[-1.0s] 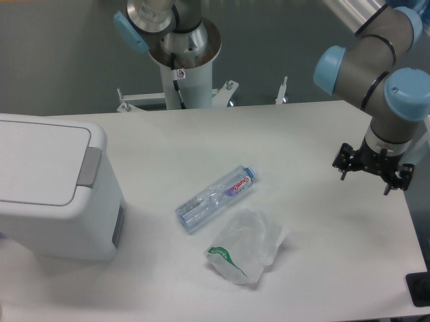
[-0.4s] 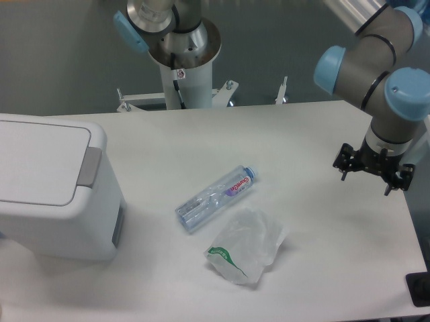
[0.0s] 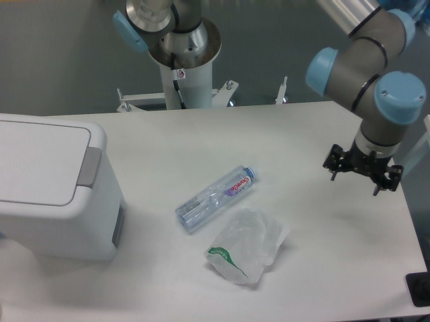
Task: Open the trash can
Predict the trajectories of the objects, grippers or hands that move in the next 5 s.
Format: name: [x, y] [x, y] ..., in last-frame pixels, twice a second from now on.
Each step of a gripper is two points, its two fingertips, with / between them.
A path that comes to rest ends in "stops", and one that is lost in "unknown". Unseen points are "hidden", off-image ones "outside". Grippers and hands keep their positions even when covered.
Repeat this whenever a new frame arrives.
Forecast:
gripper: [377, 190]/[337, 177] [364, 188]/[325, 177] [346, 188]/[305, 180] [289, 197]/[247, 189] [251, 193]/[205, 183] [198, 190]/[148, 182] [159, 185]/[108, 175] [152, 175]/[102, 166] [142, 176]/[92, 165] stops

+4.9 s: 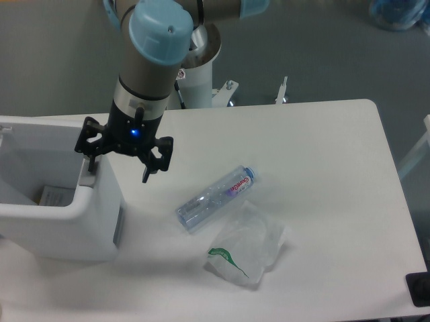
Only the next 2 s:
gripper: [143, 178]/[95, 168] [178, 176]/[126, 167] [275, 184]/[224, 180] [330, 189]/[282, 184] [366, 194]/[321, 183]

